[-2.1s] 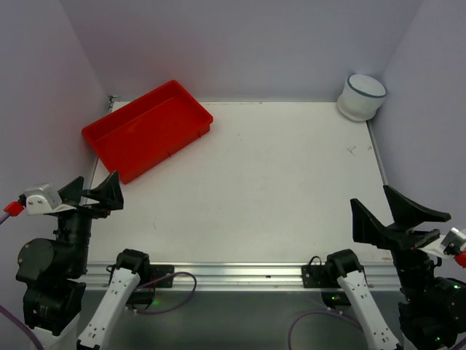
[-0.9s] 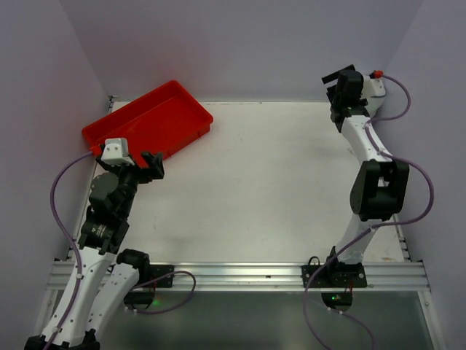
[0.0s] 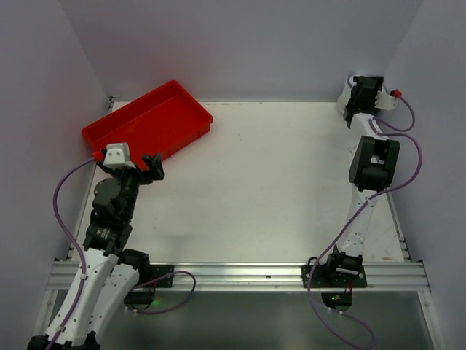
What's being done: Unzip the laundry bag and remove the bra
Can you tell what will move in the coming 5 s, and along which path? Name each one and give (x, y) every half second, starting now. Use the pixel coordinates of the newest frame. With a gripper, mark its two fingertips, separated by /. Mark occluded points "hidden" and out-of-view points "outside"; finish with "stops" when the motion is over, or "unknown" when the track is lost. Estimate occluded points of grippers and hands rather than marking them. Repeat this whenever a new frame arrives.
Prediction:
white mesh laundry bag: (361, 98) (360, 99) (339, 109) (270, 136) (227, 194) (239, 202) (240, 204) (241, 200) (242, 193) (240, 191) (238, 190)
robot's left gripper: (131, 154)/(159, 152) (132, 155)/(160, 153) (133, 155)/(161, 154) (140, 155)/(168, 156) (158, 165)/(182, 169) (184, 195)/(201, 194) (211, 203)/(226, 202) (215, 192)/(233, 190) (211, 195)/(229, 192) (219, 197)/(233, 194) (229, 196)/(234, 195)
robot's right gripper: (362, 77)/(361, 97) (367, 89)/(367, 92) (346, 99)/(346, 99) (265, 119)/(265, 119) (233, 189)/(235, 190) (258, 179)/(273, 178) (262, 185)/(278, 183) (258, 192)/(272, 192) (261, 192)/(262, 193) (258, 192)/(259, 192) (257, 192)/(258, 192)

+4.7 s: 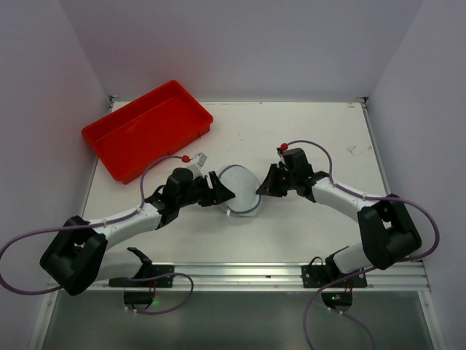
white mesh laundry bag: (240, 191) (237, 189) (236, 185) (233, 183) (230, 182) (230, 182) (230, 182) (231, 183) (233, 181) stops
robot's left gripper: (223, 196)/(234, 194) (233, 193)/(233, 193) (237, 185)/(237, 185) (234, 180)/(234, 180) (231, 180)/(231, 180) (231, 179)/(231, 179) (230, 180)/(230, 180) (230, 180)/(230, 180) (222, 179)/(222, 179) (215, 171)/(232, 171) (207, 194)/(223, 186)
robot's right gripper: (257, 192)/(258, 192) (257, 190)/(257, 190) (260, 172)/(270, 172) (233, 198)/(238, 197) (229, 193)/(233, 194) (229, 192)/(234, 193) (231, 192)/(235, 193) (237, 191)/(237, 192) (263, 187)/(263, 187) (247, 196)/(247, 196) (232, 192)/(232, 192)

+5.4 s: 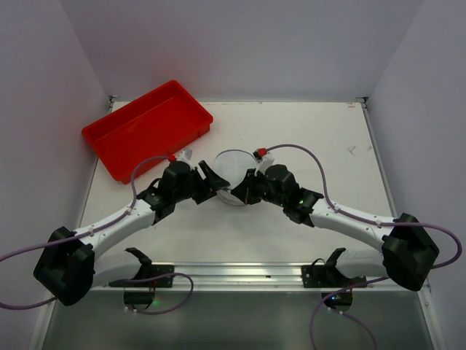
white mesh laundry bag: (235, 178) (234, 179) (228, 176) (234, 179) (231, 179) (228, 178) (226, 178) (225, 179) (226, 179) (229, 181) (235, 183)
robot's left gripper: (216, 192)/(228, 183) (226, 184)/(226, 184) (219, 177)/(219, 176) (224, 180)/(224, 179) (222, 177)/(223, 177) (223, 176)/(223, 176) (223, 175)/(224, 175) (223, 175)/(224, 175) (222, 175)/(222, 175) (216, 175)/(216, 175) (200, 176)/(216, 170)
robot's right gripper: (232, 191)/(232, 191) (238, 192)/(238, 192) (262, 188)/(262, 188) (246, 195)/(253, 194) (237, 199)/(247, 196) (237, 197)/(245, 194) (234, 198)/(240, 194) (235, 198)/(238, 195) (240, 197)/(240, 197) (254, 190)/(254, 190) (228, 195)/(228, 195)

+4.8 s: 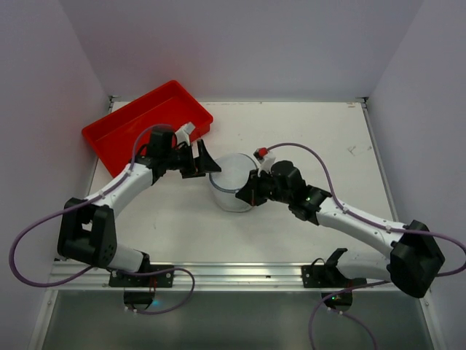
white mesh laundry bag: (234, 182) (237, 184) (236, 184) (234, 178) (234, 179) (234, 179) (231, 179) (224, 182) stops
robot's left gripper: (206, 174)/(220, 170) (205, 186)/(220, 179) (222, 187)/(222, 187) (214, 173)/(215, 173) (200, 184)/(217, 178) (217, 185)/(223, 181) (217, 179)/(217, 179) (207, 187)/(214, 183) (188, 177)/(207, 171) (200, 175)/(215, 170) (213, 171)/(228, 168)
robot's right gripper: (237, 195)/(237, 195) (221, 197)/(221, 197) (224, 196)/(224, 196) (249, 194)/(249, 194) (221, 190)/(221, 190) (221, 190)/(221, 190) (242, 191)/(242, 191) (262, 188)/(267, 188) (240, 181)/(259, 177) stops

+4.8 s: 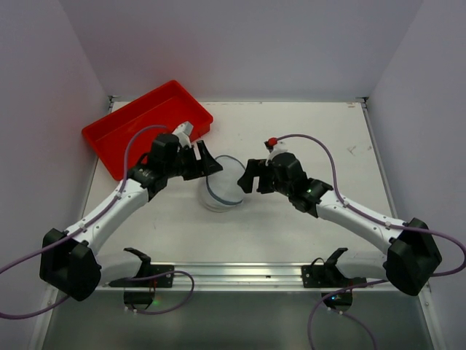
white mesh laundry bag: (222, 184) (224, 185) (234, 189) (242, 192) (242, 192) (242, 193) (242, 194) (242, 192) (244, 193) stops
robot's left gripper: (207, 171)/(222, 168) (225, 166)/(240, 164) (270, 171)/(286, 171) (229, 155)/(253, 155) (195, 176)/(219, 174) (189, 181)/(212, 178) (187, 185)/(209, 181) (180, 184)/(202, 180) (206, 170)/(229, 168) (219, 183)/(241, 182) (232, 187)/(233, 187)
robot's right gripper: (239, 182)/(259, 179) (251, 180)/(272, 179) (282, 179)/(302, 183) (263, 186)/(283, 186) (237, 178)/(255, 180) (240, 187)/(246, 188) (236, 184)/(243, 184) (243, 180)/(243, 180) (245, 182)/(245, 182) stops

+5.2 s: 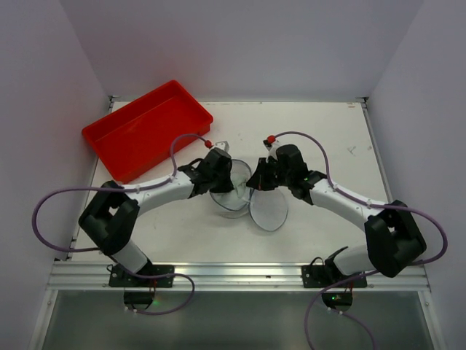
white mesh laundry bag: (248, 195) (253, 204) (255, 200) (256, 201) (256, 201) (252, 197) (252, 195) (255, 200) stops
pale white bra: (232, 190) (237, 181) (209, 131) (172, 94) (168, 124) (168, 125) (168, 125) (168, 125) (168, 125) (168, 125) hidden
yellow bra: hidden (232, 201) (236, 196) (235, 197) (235, 197) (233, 194) (233, 194) (234, 195) (237, 192) (240, 176) (196, 118)
robot's left gripper: (232, 187)/(232, 187) (235, 173)/(235, 173) (203, 116)/(203, 116) (167, 84)/(168, 84) (161, 117)/(174, 114) (169, 108)/(193, 102) (235, 186)/(251, 189) (228, 197)/(249, 200) (241, 197)/(241, 197) (247, 187)/(248, 187) (180, 117)/(180, 117)
robot's right gripper: (247, 183)/(248, 183) (254, 183)/(254, 183) (255, 188)/(255, 188) (255, 188)/(255, 188) (254, 189)/(254, 189) (253, 183)/(253, 183) (253, 180)/(253, 180) (254, 186)/(254, 186) (254, 188)/(254, 188) (257, 189)/(257, 189) (259, 191)/(259, 191)

